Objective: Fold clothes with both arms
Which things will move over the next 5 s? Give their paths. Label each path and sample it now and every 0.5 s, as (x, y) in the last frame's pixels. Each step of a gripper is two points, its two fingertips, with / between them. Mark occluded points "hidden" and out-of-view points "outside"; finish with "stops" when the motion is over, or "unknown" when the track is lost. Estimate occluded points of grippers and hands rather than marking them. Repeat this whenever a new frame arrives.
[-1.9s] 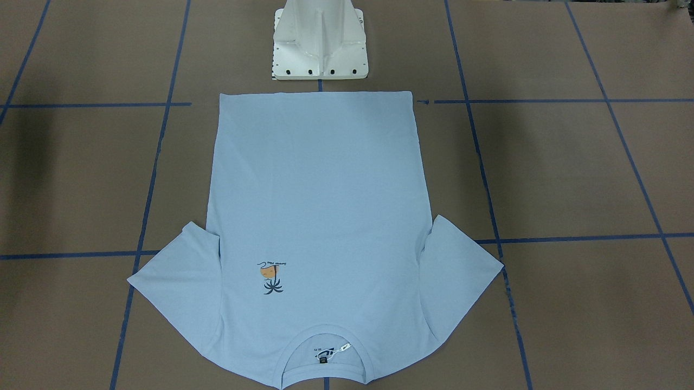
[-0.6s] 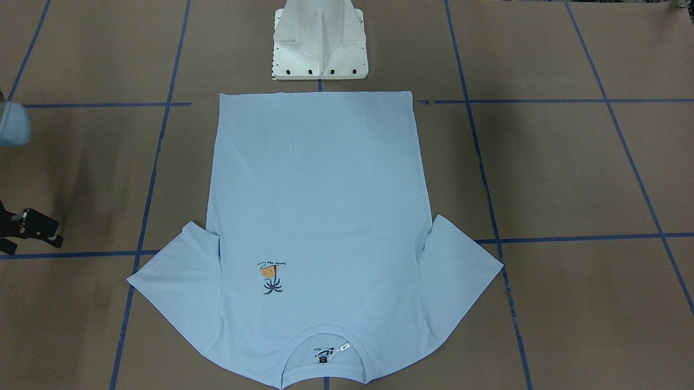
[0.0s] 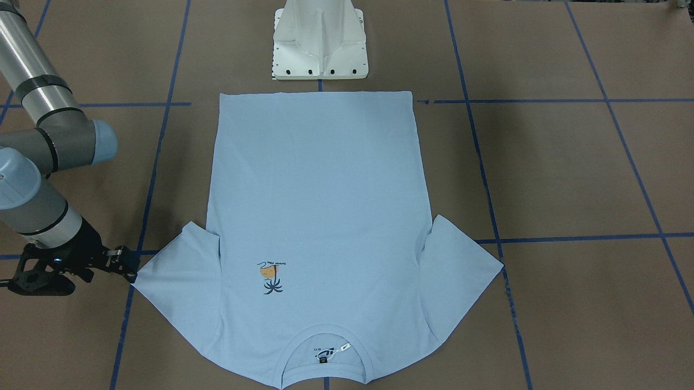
robot's left gripper: outside outside outside outside outside outside outside/(684, 153) (629, 194)/(593, 186) (566, 243)/(531, 242) (525, 261)/(494, 263) (511, 265)/(487, 267)
robot's right gripper: (133, 280)/(93, 280) (148, 283)/(113, 283) (143, 282)/(122, 282) (140, 281)/(140, 281) (217, 267)/(216, 267) (263, 277)/(262, 277) (295, 273)/(272, 268) (285, 252)/(246, 245) (270, 239)/(231, 233) (261, 233)/(222, 228) (255, 234)/(217, 229)

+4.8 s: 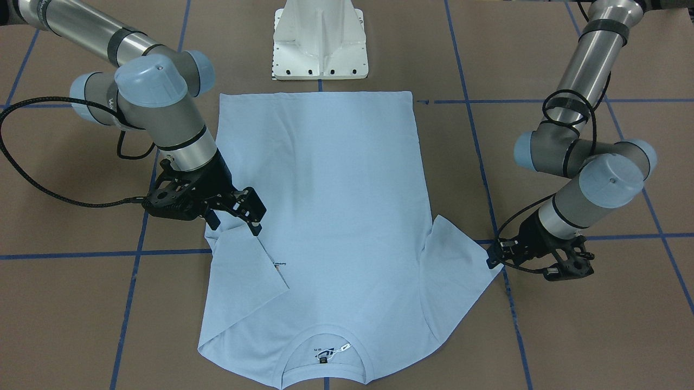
robot's left gripper: (514, 263)/(488, 265) (507, 267)/(488, 269) (503, 268)/(491, 269) (497, 269)/(494, 269) (478, 267)/(478, 267) (401, 252)/(401, 252) (385, 265)/(384, 266) (392, 253)/(378, 257) (396, 195)/(373, 195) (397, 144)/(374, 139) (397, 137)/(374, 133)
robot's right gripper: (257, 233)/(219, 228) (254, 236)/(216, 230) (252, 235)/(214, 229) (252, 233)/(214, 228) (247, 227)/(209, 222) (242, 223)/(205, 219) (243, 223)/(205, 219) (242, 220)/(204, 217) (245, 181)/(210, 178) (262, 126)/(232, 118) (248, 109)/(221, 99)

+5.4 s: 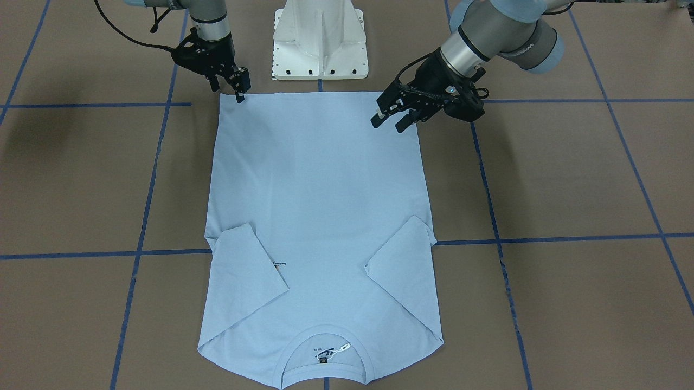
robot's left gripper: (396, 132)/(373, 126) (395, 130)/(373, 125) (395, 129)/(373, 124) (394, 105)/(374, 106) (401, 96)/(382, 101) (409, 94)/(391, 101) (413, 95)/(396, 102) (407, 98)/(401, 101) (400, 92)/(399, 92) (391, 72)/(391, 72) (389, 89)/(389, 89)
robot's right gripper: (241, 103)/(217, 93) (234, 102)/(219, 95) (224, 99)/(223, 98) (227, 96)/(227, 96) (231, 95)/(230, 94) (234, 94)/(233, 94) (235, 94)/(235, 94) (236, 94)/(235, 93) (237, 89)/(237, 88) (227, 79)/(227, 78) (229, 105)/(228, 105)

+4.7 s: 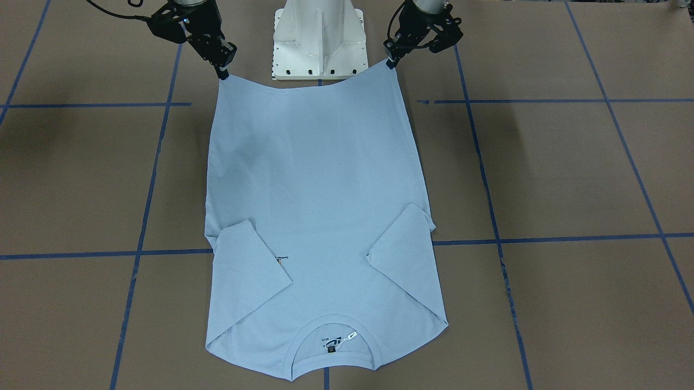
light blue T-shirt: (319, 229) (321, 245) (323, 261) (326, 277) (326, 280) (326, 281) (326, 281) (326, 281) (326, 281) (323, 277) (316, 269)
robot's left gripper: (388, 70)/(388, 70) (400, 114)/(399, 114) (443, 198)/(443, 198) (465, 261)/(465, 261) (457, 293)/(457, 294) (462, 302)/(455, 305) (463, 289)/(442, 296) (461, 276)/(438, 282) (464, 268)/(442, 274) (468, 264)/(446, 269) (468, 264)/(446, 269)
robot's right gripper: (225, 81)/(225, 81) (228, 131)/(227, 131) (200, 220)/(200, 219) (196, 295)/(196, 295) (200, 318)/(199, 318) (205, 322)/(201, 320) (225, 293)/(211, 287) (223, 220)/(207, 213) (217, 213)/(203, 205) (215, 221)/(203, 215) (211, 219)/(211, 219)

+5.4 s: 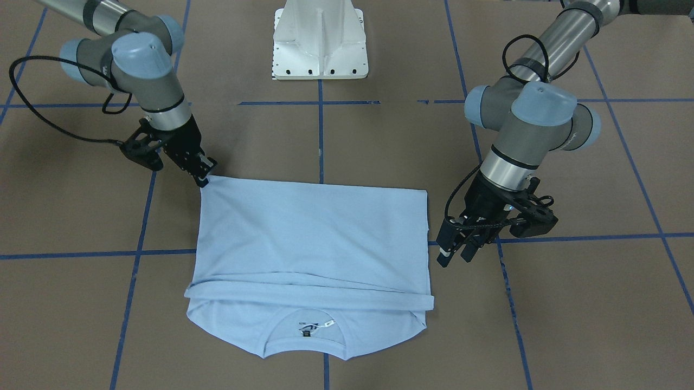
light blue T-shirt: (310, 263) (284, 211) (257, 158) (252, 148) (252, 149) (253, 151) (253, 151) (255, 152) (274, 162) (293, 177) (308, 207)
robot's left gripper: (464, 261)/(442, 265) (453, 232)/(431, 233) (426, 196)/(402, 193) (400, 169)/(374, 170) (383, 150)/(356, 154) (376, 144)/(352, 149) (371, 145)/(351, 149) (367, 148)/(357, 150) (370, 156)/(370, 156) (395, 194)/(395, 194) (401, 277)/(401, 278)
robot's right gripper: (204, 184)/(204, 184) (195, 103)/(195, 103) (217, 46)/(216, 46) (227, 41)/(210, 36) (218, 90)/(189, 81) (219, 129)/(189, 122) (217, 136)/(186, 129) (217, 135)/(187, 128) (217, 135)/(186, 128) (220, 136)/(189, 130) (232, 134)/(202, 132)

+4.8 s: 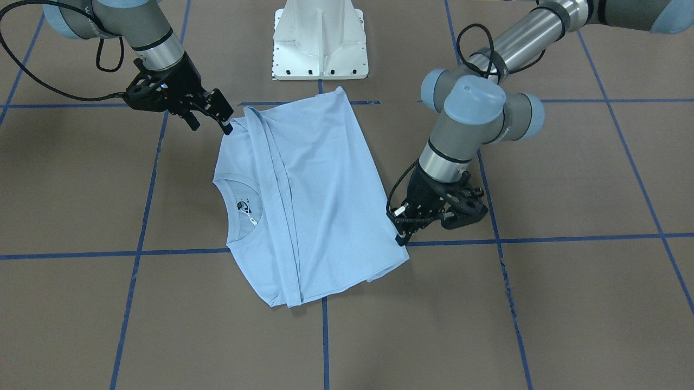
light blue T-shirt: (306, 203) (313, 215) (321, 227) (322, 230) (322, 230) (322, 230) (322, 230) (321, 229) (317, 226) stops
robot's left gripper: (400, 245)/(400, 245) (400, 306)/(400, 306) (416, 264)/(398, 267) (422, 248)/(405, 251) stops
robot's right gripper: (229, 134)/(199, 130) (242, 138)/(211, 136) (276, 145)/(244, 143) (305, 132)/(274, 136) (305, 127)/(288, 133) (303, 126)/(288, 132) (294, 130)/(294, 130) (281, 130)/(281, 130) (254, 130)/(254, 130) (250, 125)/(242, 128) (279, 117)/(256, 122)

